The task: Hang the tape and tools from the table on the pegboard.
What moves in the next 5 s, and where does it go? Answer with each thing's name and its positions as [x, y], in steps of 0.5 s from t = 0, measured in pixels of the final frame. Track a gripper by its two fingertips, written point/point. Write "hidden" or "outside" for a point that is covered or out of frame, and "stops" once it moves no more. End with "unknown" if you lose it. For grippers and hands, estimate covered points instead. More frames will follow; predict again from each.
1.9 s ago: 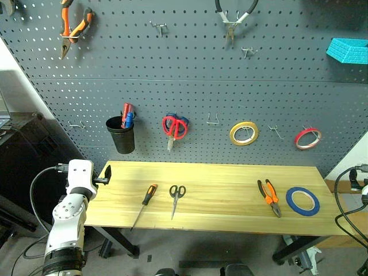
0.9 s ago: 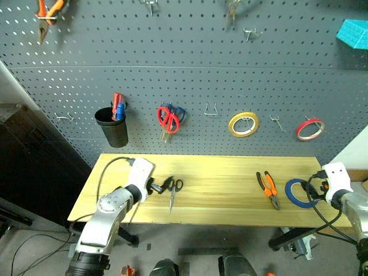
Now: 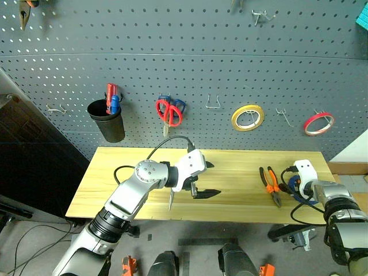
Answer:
blue tape roll: [304, 190] [303, 189] [297, 188] [304, 180] [297, 148] [289, 122] [286, 118] [283, 113] [287, 111] stops
orange and black pliers: [271, 186] [270, 186] [269, 186] [271, 187] [270, 186] [270, 185] [271, 181] [273, 177] [273, 173] [272, 171] [241, 135]
small black scissors: [173, 189] [173, 189] [173, 189] [173, 189] [172, 189] [173, 189] [172, 186] [172, 183] [171, 180] stops
black and orange screwdriver: [140, 194] [139, 194] [139, 194] [140, 194] [139, 194] [139, 194] [138, 191] [138, 188] [136, 185] stops
left gripper: [215, 166]/[221, 191] [214, 167]/[221, 192] [215, 172]/[221, 198] [208, 163]/[216, 188] [209, 150]/[220, 175] [210, 139]/[223, 164] [202, 149]/[213, 174] [195, 159]/[203, 184] [192, 155]/[200, 179] [187, 152]/[197, 174] [161, 142]/[180, 158]
right gripper: [279, 185]/[300, 180] [282, 189]/[301, 183] [285, 190]/[294, 189] [292, 187]/[298, 185] [287, 158]/[294, 156] [281, 135]/[288, 132] [273, 153]/[287, 150] [266, 171]/[286, 167] [268, 177]/[285, 173] [270, 177]/[280, 175] [239, 145]/[248, 143]

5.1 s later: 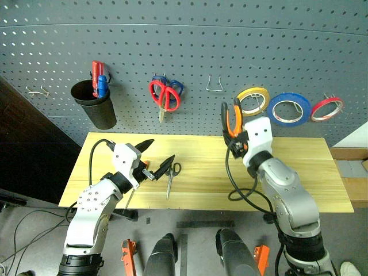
blue tape roll: [289, 109] [285, 109] [286, 110] [289, 111] [285, 109] [286, 110] [284, 109] stops
orange and black pliers: [233, 126] [208, 55] [210, 52] [215, 54] [209, 51] [214, 72] [213, 72] stops
small black scissors: [171, 177] [168, 177] [169, 177] [171, 176] [170, 175] [170, 175] [170, 175] [170, 175] [169, 176] [169, 175] [164, 172]
left gripper: [155, 140]/[175, 155] [159, 122]/[180, 136] [163, 122]/[184, 137] [163, 122]/[185, 137] [160, 117]/[182, 131] [159, 117]/[182, 131] [150, 149]/[174, 156] [156, 177]/[177, 185] [159, 180]/[178, 185] [163, 181]/[168, 182] [159, 179]/[162, 180]
right gripper: [231, 137]/[240, 135] [203, 68]/[219, 60] [204, 63]/[220, 56] [208, 64]/[224, 57] [202, 60]/[219, 55] [208, 82]/[225, 75] [199, 124]/[221, 115] [193, 177]/[207, 158] [192, 186]/[206, 166] [195, 182]/[209, 164] [200, 177]/[214, 159]

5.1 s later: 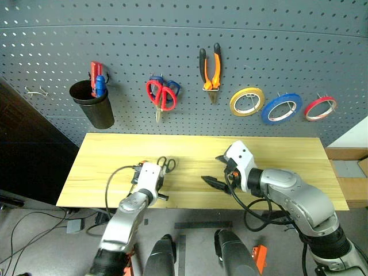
small black scissors: [163, 171] [150, 125] [152, 105] [155, 103] [158, 101] [155, 101] [154, 101] [157, 100] [160, 100] [159, 102] [158, 105]
black and orange screwdriver: [135, 182] [136, 181] [136, 181] [135, 181] [134, 182] [132, 181] [131, 180] [129, 174] [118, 141] [79, 41] [64, 44]
left gripper: [158, 179]/[161, 180] [144, 133]/[148, 135] [142, 118]/[151, 121] [141, 123]/[157, 127] [140, 128]/[163, 133] [124, 166]/[145, 170] [127, 171]/[140, 173] [127, 165]/[136, 167] [113, 132]/[123, 133] [71, 33]/[83, 32] [56, 34]/[70, 34]
right gripper: [201, 176]/[215, 158] [199, 149]/[217, 128] [197, 140]/[216, 119] [195, 139]/[214, 118] [193, 137]/[213, 117] [191, 160]/[209, 144] [187, 166]/[205, 150] [180, 169]/[195, 148] [171, 166]/[183, 139] [171, 151]/[185, 124] [164, 134]/[183, 108]

